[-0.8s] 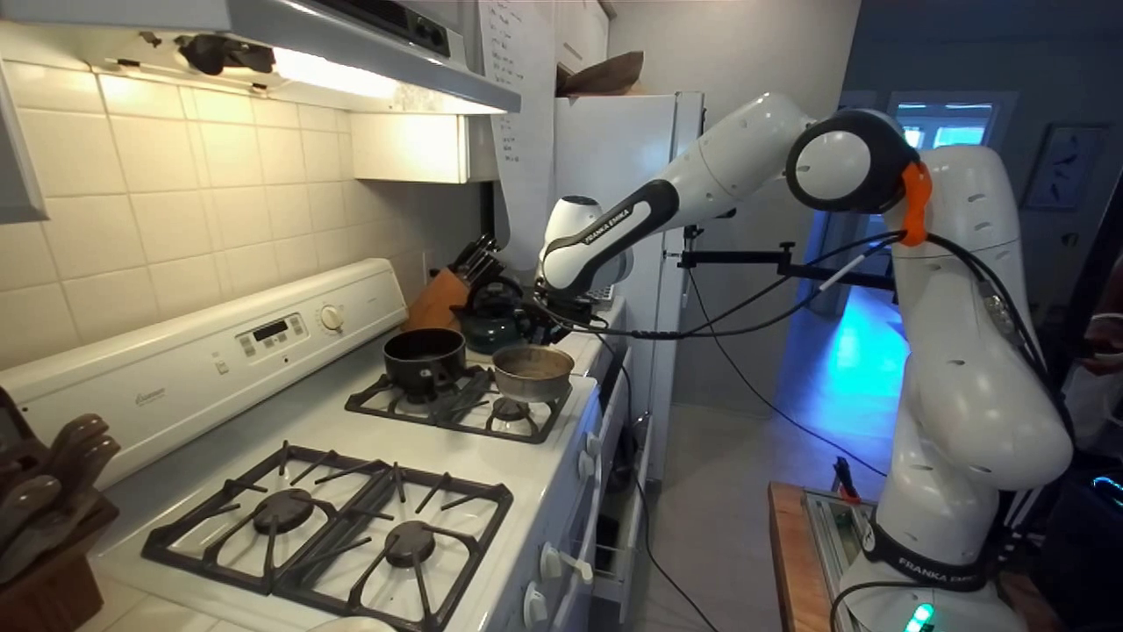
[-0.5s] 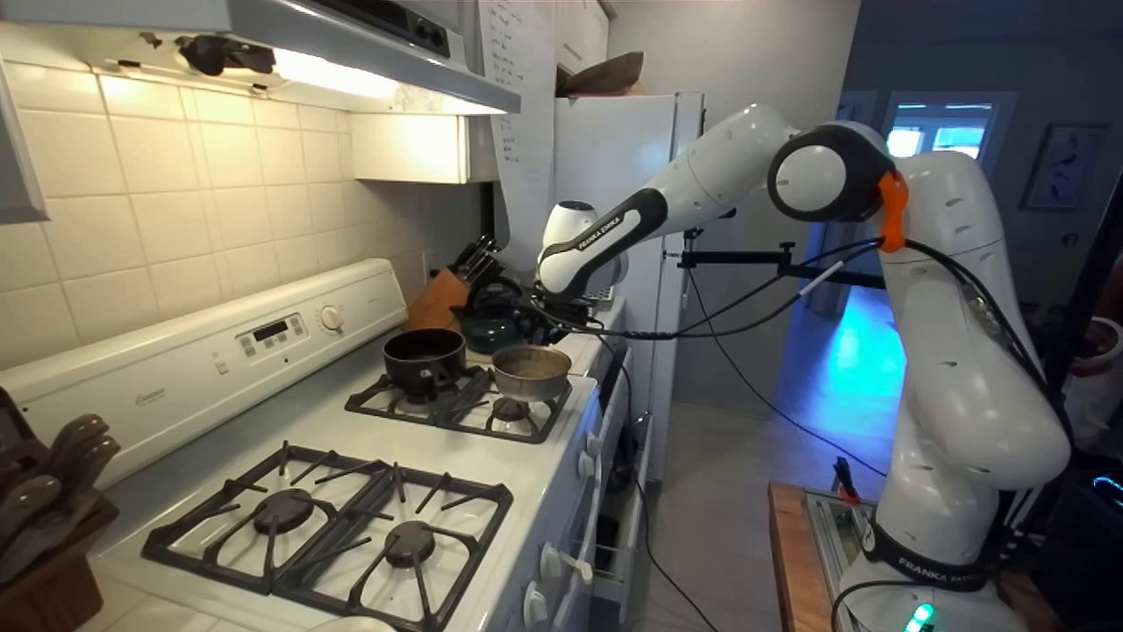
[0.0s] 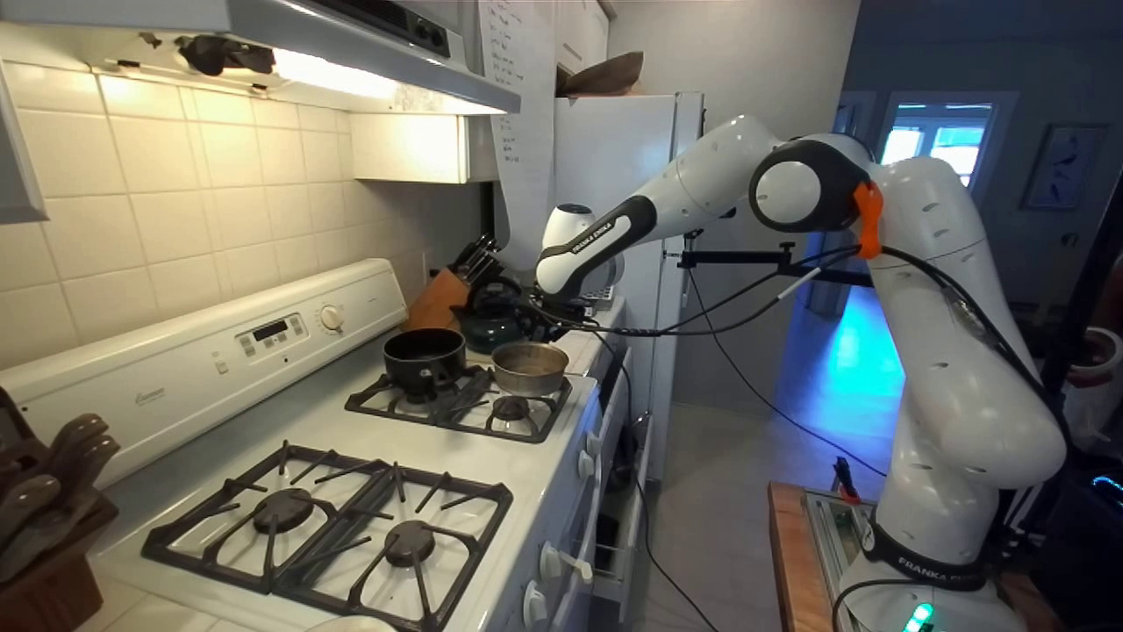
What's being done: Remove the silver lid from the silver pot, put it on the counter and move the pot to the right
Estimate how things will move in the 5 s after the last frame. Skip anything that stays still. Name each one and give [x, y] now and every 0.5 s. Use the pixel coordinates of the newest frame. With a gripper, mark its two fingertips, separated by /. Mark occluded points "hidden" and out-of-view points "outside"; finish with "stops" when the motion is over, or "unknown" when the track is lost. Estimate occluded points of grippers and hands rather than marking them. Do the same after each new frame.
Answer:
gripper: [539, 350]/[530, 348] [534, 355]/[525, 353] [530, 355]/[521, 353] [529, 357]/[521, 355] [528, 358]/[520, 355] [529, 360]/[521, 357] [535, 357]/[513, 350] [538, 355]/[510, 346] [538, 351]/[505, 340] [533, 340]/[498, 329] [538, 351]/[498, 344]

